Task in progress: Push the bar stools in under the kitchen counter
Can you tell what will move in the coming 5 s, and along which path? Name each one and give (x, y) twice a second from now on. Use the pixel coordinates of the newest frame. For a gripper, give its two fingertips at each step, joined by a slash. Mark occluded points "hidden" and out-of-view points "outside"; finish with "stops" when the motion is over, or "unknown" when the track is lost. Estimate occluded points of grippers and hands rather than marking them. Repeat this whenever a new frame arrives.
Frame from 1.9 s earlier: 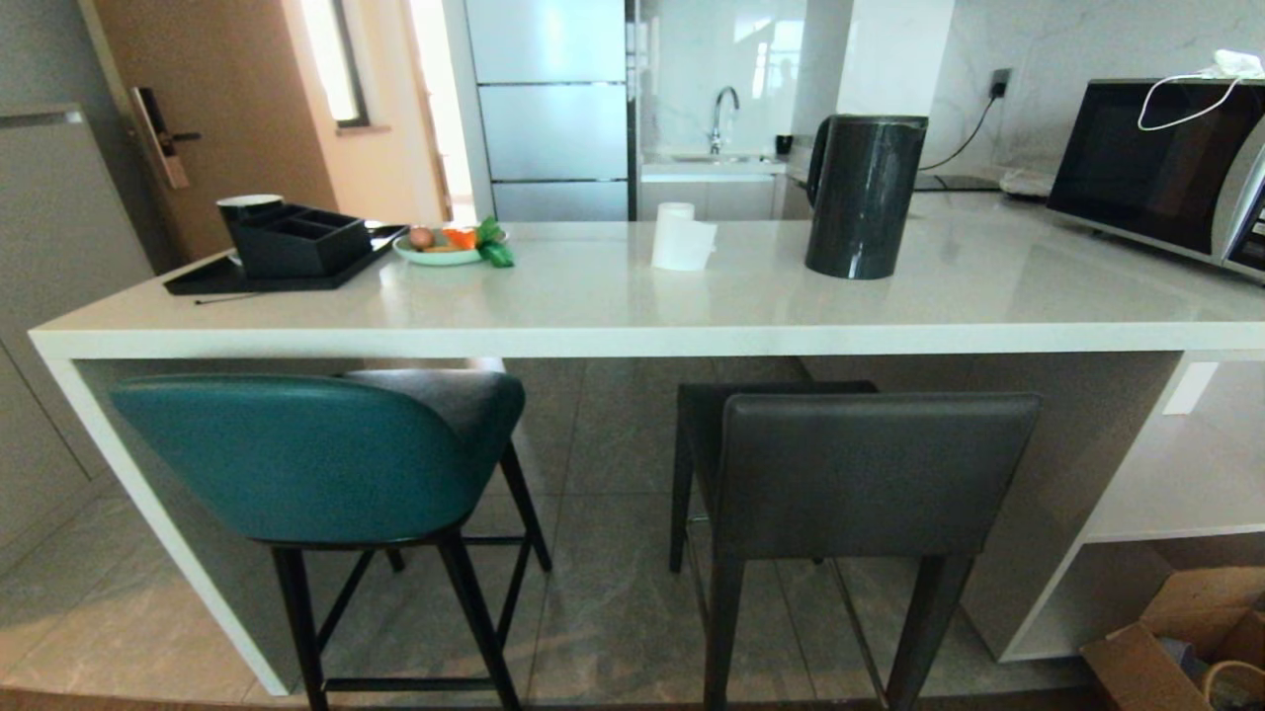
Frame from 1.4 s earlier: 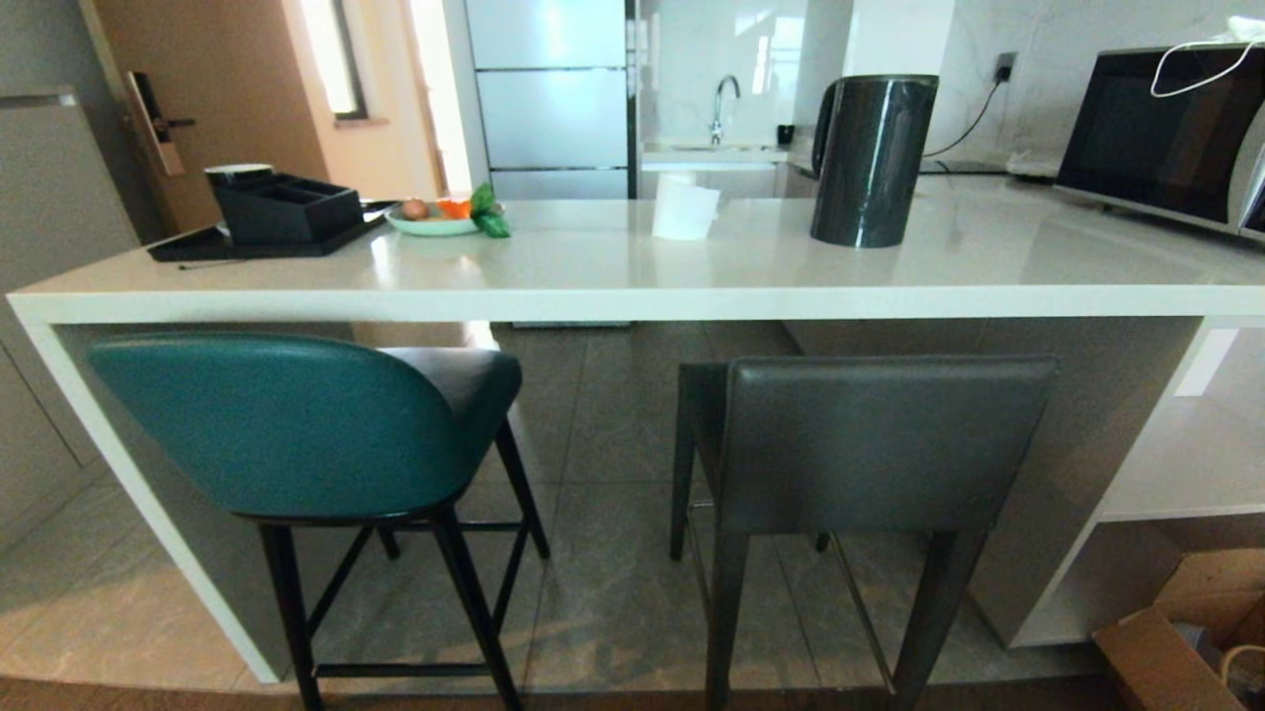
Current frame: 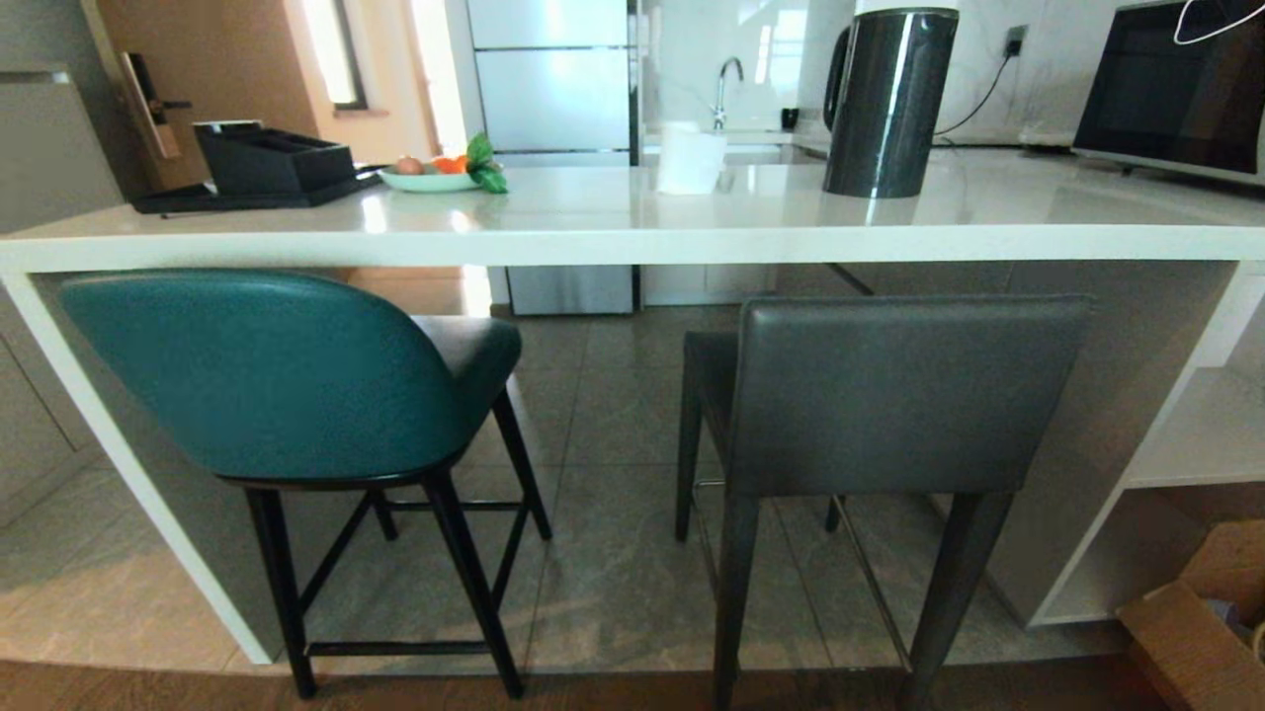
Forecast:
teal bar stool: (328, 440) (392, 440) (456, 439) (522, 438) (587, 438) (622, 453) (620, 496) (619, 538) (618, 552) (617, 563) (617, 569)
robot's left gripper: outside outside outside outside outside outside outside outside outside outside (109, 659)/(112, 662)

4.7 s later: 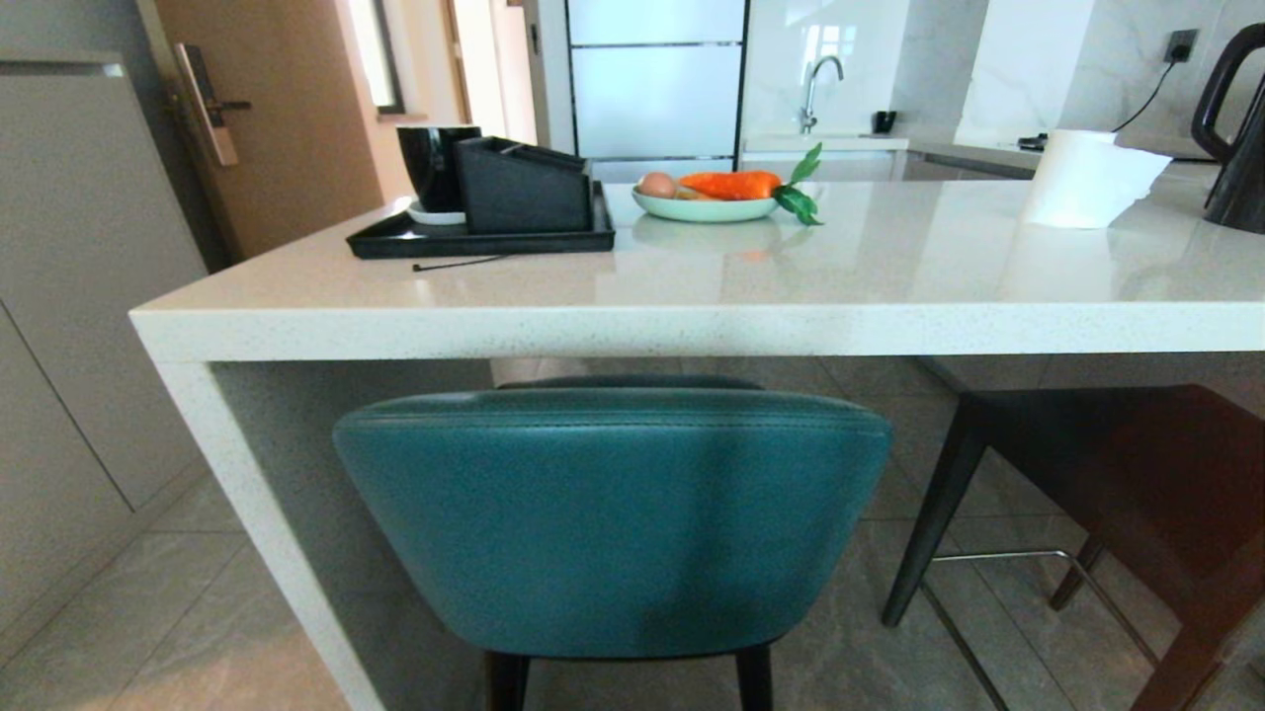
teal bar stool: (617, 569) (617, 569) (617, 569) (617, 569) (617, 569) (617, 569) (617, 569) (622, 566) (631, 559) (627, 561) (629, 543)
robot's left gripper: outside (214, 580)/(217, 582) (334, 508)/(337, 508) (380, 485)/(382, 485) (397, 486)/(400, 487) (403, 490)/(405, 490) (405, 486)/(407, 486) (431, 469)/(433, 469) (463, 471)/(466, 472) (459, 479)/(462, 480) (455, 479)/(457, 479)
robot's right gripper: outside outside (1178, 671)/(1180, 667) (1105, 566)/(1107, 564) (1001, 506)/(1002, 504) (928, 491)/(929, 489) (884, 478)/(886, 476) (860, 473)/(862, 471) (844, 470)/(846, 468) (841, 477)/(843, 475) (837, 478)/(839, 476)

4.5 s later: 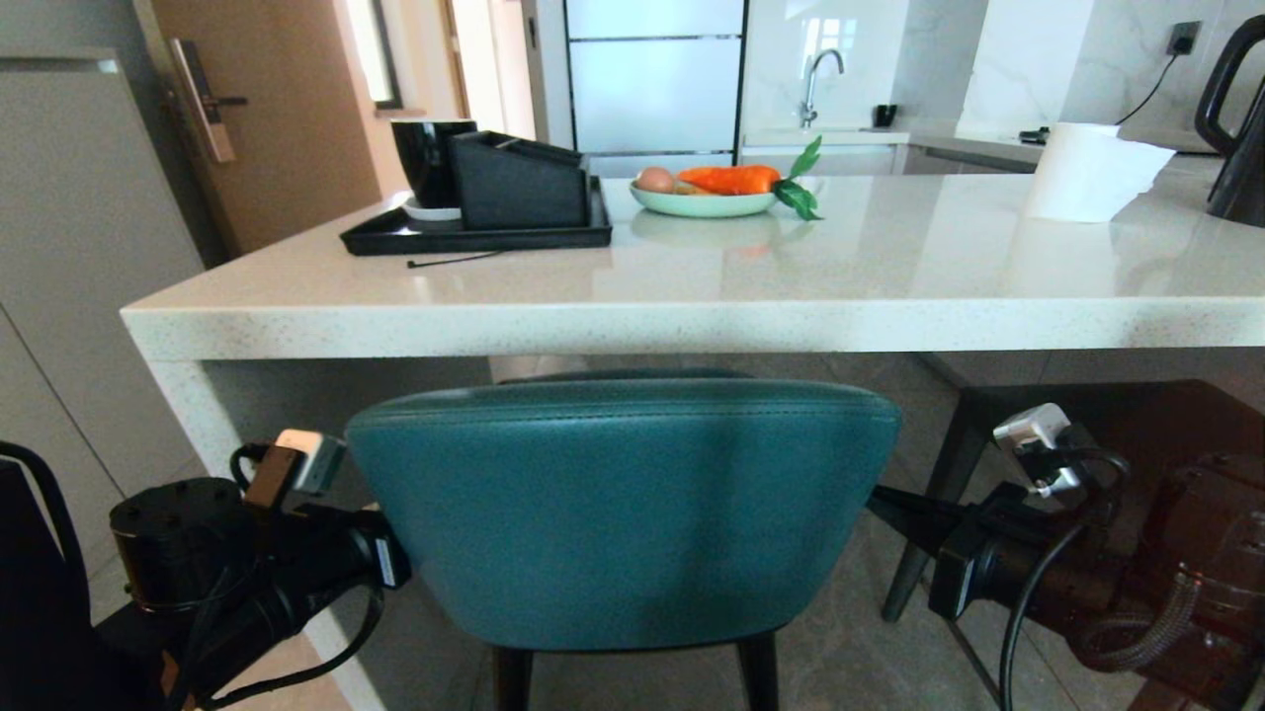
teal bar stool: (627, 561) (629, 542) (632, 523) (635, 506) (635, 506) (635, 506) (623, 514) (605, 528) (610, 522) (615, 500) (615, 499)
robot's left gripper: (458, 480)/(461, 481) (455, 479)/(457, 480) (451, 473)/(454, 473) (446, 466)/(448, 467) (439, 467)/(442, 467) (438, 472)/(441, 473) (441, 469)/(443, 470) (444, 463)/(446, 463) (449, 466)/(451, 466) (446, 462)/(449, 462) (435, 442)/(438, 442)
robot's right gripper: (841, 477)/(843, 475) (838, 478)/(839, 476) (851, 475)/(853, 473) (906, 405)/(908, 404) (849, 363)/(851, 362) (808, 364)/(809, 363) (774, 384)/(775, 383) (770, 404)/(771, 403) (780, 404)/(782, 402) (785, 402)/(787, 401) (809, 398)/(810, 397)

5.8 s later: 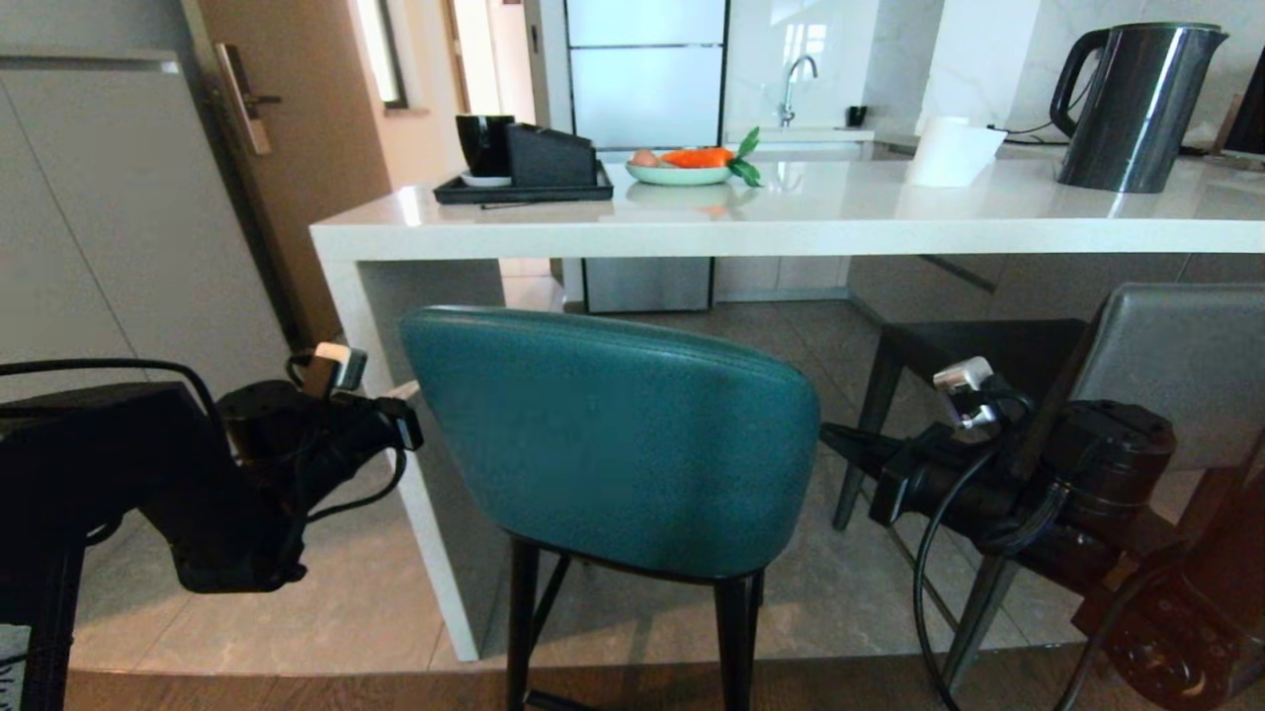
teal bar stool: (615, 498) (629, 504) (644, 510) (659, 516) (665, 531) (666, 541) (666, 541) (664, 541) (664, 540) (662, 534) (660, 527)
robot's left gripper: (438, 369)/(440, 370) (480, 358)/(482, 359) (502, 382)/(504, 383) (517, 413)/(520, 414) (518, 436)/(521, 437) (513, 456)/(515, 457) (506, 448)/(509, 448) (506, 449)/(509, 450) (508, 450)/(510, 451) (505, 452)/(508, 453) (507, 439)/(509, 440)
robot's right gripper: (827, 403)/(828, 402) (828, 405)/(830, 403) (822, 414)/(824, 412) (817, 417)/(819, 416) (816, 418)/(818, 417) (818, 424)/(820, 422) (821, 422)/(823, 421) (814, 430)/(816, 429) stops

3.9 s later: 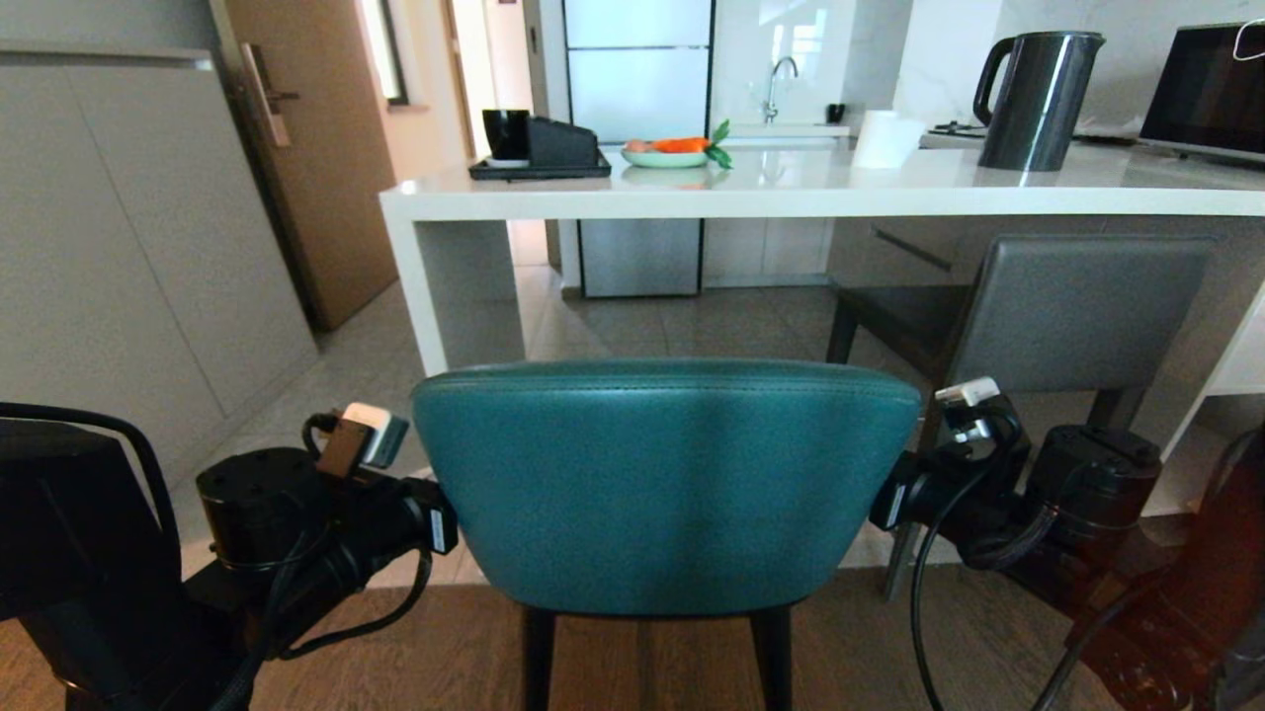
teal bar stool: (664, 541) (662, 534) (660, 528) (657, 522) (642, 524) (626, 526) stops
robot's left gripper: (507, 450)/(510, 451) (506, 452)/(508, 453) (505, 444)/(507, 445) (512, 437)/(514, 437) (482, 447)/(485, 448) (469, 440)/(471, 440) (413, 427)/(415, 428) (349, 442)/(352, 442) (238, 421)/(241, 422) (78, 466)/(78, 467) outside
robot's right gripper: (813, 432)/(815, 431) (813, 433)/(815, 432) (813, 428)/(814, 427) (798, 412)/(799, 411) (777, 413)/(780, 412) (776, 412)/(778, 411) (832, 383)/(834, 382) (894, 401)/(897, 400) (1148, 378)/(1152, 377) (1046, 269)/(1047, 267) outside

